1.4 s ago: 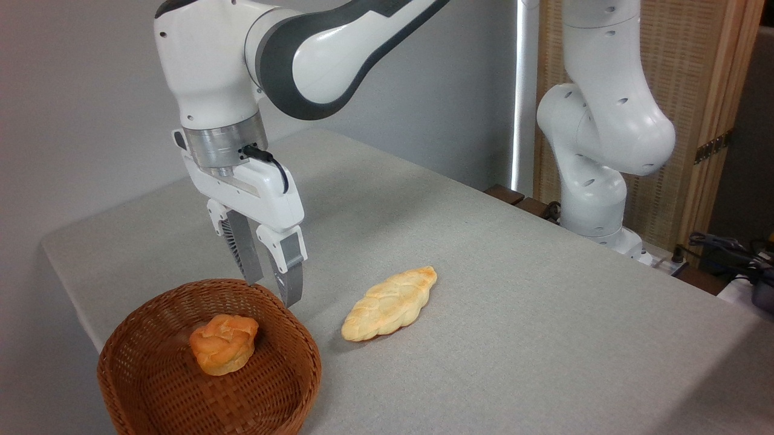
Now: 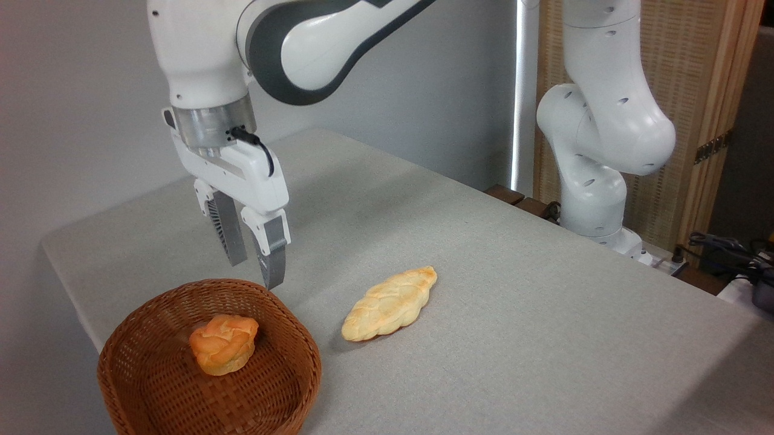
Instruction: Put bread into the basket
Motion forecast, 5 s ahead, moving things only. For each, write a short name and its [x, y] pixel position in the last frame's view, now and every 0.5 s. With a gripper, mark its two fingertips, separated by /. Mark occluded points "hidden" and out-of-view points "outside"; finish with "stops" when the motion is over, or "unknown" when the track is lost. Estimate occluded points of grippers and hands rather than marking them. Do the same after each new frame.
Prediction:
robot gripper: [238, 263]/[273, 288] [247, 271]/[287, 295] [264, 274]/[306, 297] [313, 286]/[357, 308] [341, 303]/[383, 325] [346, 312]/[388, 335] [349, 315]/[392, 339] [346, 312]/[388, 334] [354, 311]/[393, 331] [359, 311]/[395, 330] [362, 311]/[392, 327]

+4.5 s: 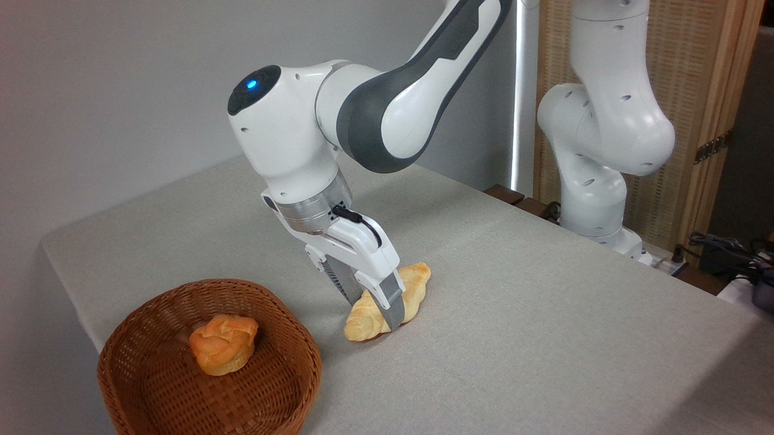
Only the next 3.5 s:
long pale braided bread: [387, 302] [387, 302] [382, 301] [325, 268] [247, 277] [184, 298] [216, 355] [229, 378]
robot gripper: [359, 311]/[395, 330] [362, 311]/[392, 327] [357, 307]/[383, 323] [296, 268]/[322, 286] [219, 274]/[253, 292] [152, 297]/[198, 315] [158, 301]/[218, 324] [212, 284]/[267, 310]

